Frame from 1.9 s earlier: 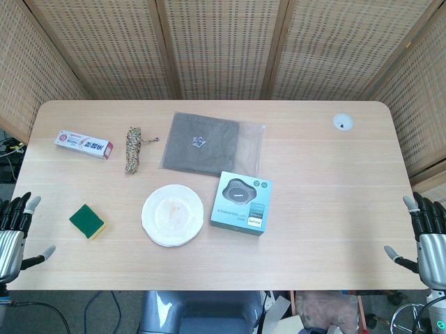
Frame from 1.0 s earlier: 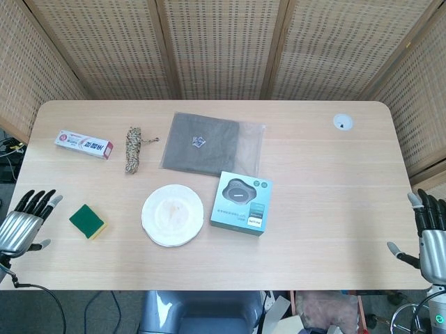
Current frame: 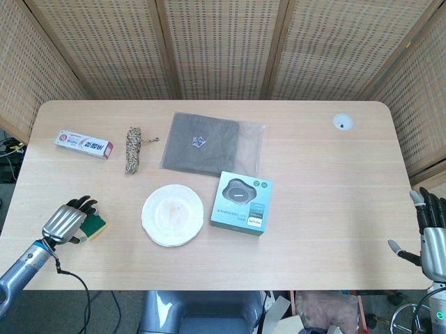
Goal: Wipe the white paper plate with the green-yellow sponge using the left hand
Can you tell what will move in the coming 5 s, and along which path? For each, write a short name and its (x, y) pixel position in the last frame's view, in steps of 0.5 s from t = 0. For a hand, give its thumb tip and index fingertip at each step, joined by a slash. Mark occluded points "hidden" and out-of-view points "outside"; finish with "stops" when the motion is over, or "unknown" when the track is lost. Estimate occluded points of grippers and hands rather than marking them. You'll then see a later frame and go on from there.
green-yellow sponge: (88, 223) (94, 223) (107, 214) (153, 205) (167, 211) (175, 213) (180, 214) (179, 217) (177, 209) (173, 206) (169, 209)
left hand: (85, 239)/(97, 212) (91, 237)/(102, 215) (104, 227)/(113, 205) (149, 217)/(158, 196) (165, 223)/(171, 202) (173, 225)/(178, 207) (177, 225)/(182, 208) (177, 228)/(181, 211) (175, 222)/(178, 205) (171, 218)/(173, 202) (169, 220)/(170, 205)
right hand: (389, 241)/(411, 191) (390, 241)/(413, 191) (391, 241)/(413, 191) (391, 240)/(413, 190) (392, 240)/(416, 190) (393, 239)/(418, 190) stops

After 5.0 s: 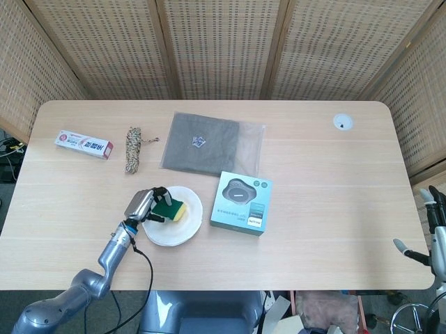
green-yellow sponge: (169, 209) (174, 204) (176, 209) (178, 211) (182, 215) (181, 208) (172, 204) (172, 207) (152, 189) (123, 186) (112, 185)
left hand: (169, 220)/(170, 205) (173, 216)/(174, 200) (174, 221)/(176, 205) (177, 222)/(179, 206) (179, 226)/(183, 210) (179, 219)/(181, 204) (171, 215)/(173, 201) (170, 218)/(172, 203) (152, 201)/(154, 185) (124, 199)/(125, 181) (98, 204)/(92, 171)

